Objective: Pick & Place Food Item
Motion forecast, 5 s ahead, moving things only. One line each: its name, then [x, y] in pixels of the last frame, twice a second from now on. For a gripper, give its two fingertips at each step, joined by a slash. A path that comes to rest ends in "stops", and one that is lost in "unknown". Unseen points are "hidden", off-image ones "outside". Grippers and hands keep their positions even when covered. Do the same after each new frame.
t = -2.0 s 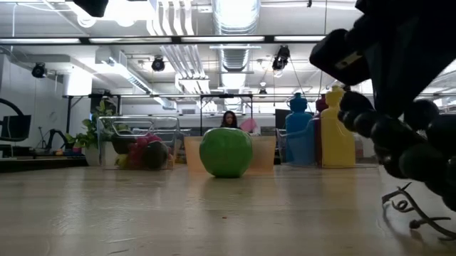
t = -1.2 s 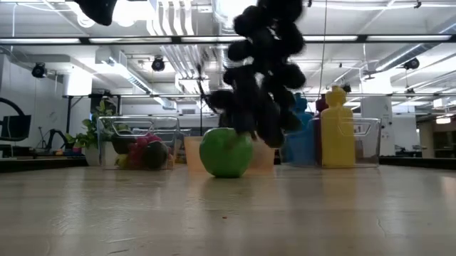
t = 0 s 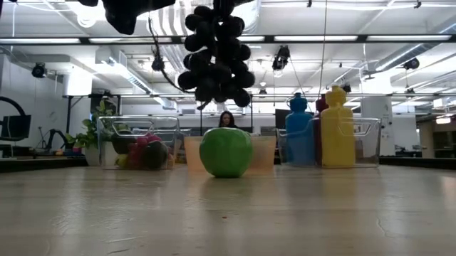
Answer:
bunch of dark grapes: [217, 50] [204, 40] [192, 30] [192, 34] [214, 36] [213, 39] [206, 41] [199, 44] [165, 46] [150, 73] [146, 99]
robot's left gripper: outside outside [176, 4]/outside [198, 14]/outside [200, 15]/[199, 11] [200, 20]/[200, 20] [200, 23]/[200, 22] [194, 40]/[194, 40] [159, 33]/[159, 33] [142, 69]/[143, 69] [143, 92]/[143, 92]
robot's right gripper: [223, 7]/[223, 7] outside outside outside outside outside outside outside outside stops

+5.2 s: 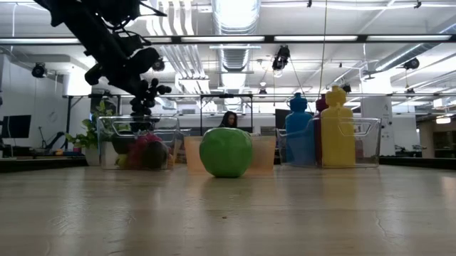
bunch of dark grapes: [145, 107] [148, 112] [151, 117] [153, 129] [152, 147] stops
robot's left gripper: [144, 97]/[144, 96] [144, 97]/[144, 96] [143, 97]/[145, 97] [139, 97]/[148, 95] [136, 98]/[149, 97] [135, 98]/[150, 97] [142, 93]/[156, 89] [149, 64]/[154, 55] [129, 14]/outside outside outside
robot's right gripper: outside outside outside outside outside outside outside outside outside [258, 7]/[253, 17] [259, 8]/[254, 18]

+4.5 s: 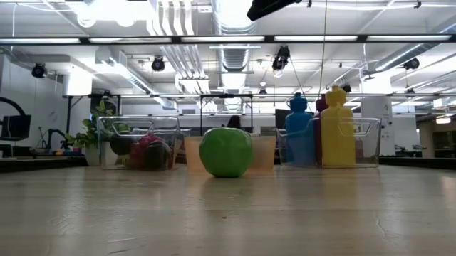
robot's right gripper: [258, 7]/[253, 17] [259, 8]/[254, 18] [259, 9]/[253, 18] [257, 6]/[251, 16] [254, 2]/[249, 12] [253, 1]/[247, 11] outside/[247, 10] outside/[239, 1] outside/[239, 1] outside/[240, 7] outside/[236, 1]

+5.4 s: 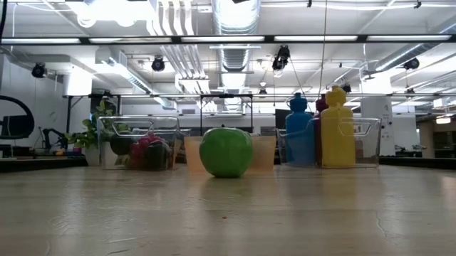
clear bottle with black lid: hidden hidden hidden hidden hidden hidden hidden hidden [34, 51] [103, 44] [166, 54]
robot's right gripper: outside/[236, 0] outside outside outside outside outside outside outside outside outside outside

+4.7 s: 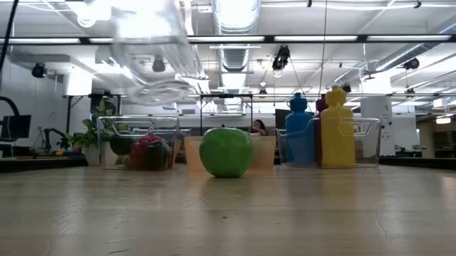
clear bottle with black lid: [150, 38] [176, 65] [193, 84] [193, 89] [193, 92] [196, 93] stops

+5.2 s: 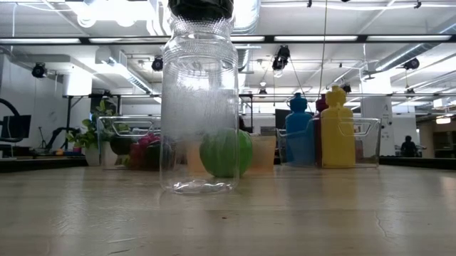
robot's right gripper: outside outside outside outside outside/[266, 9] outside/[242, 29] outside/[234, 39] [212, 7]/[220, 47] [206, 2]/[213, 43] [199, 10]/[207, 48] [185, 11]/[195, 49]

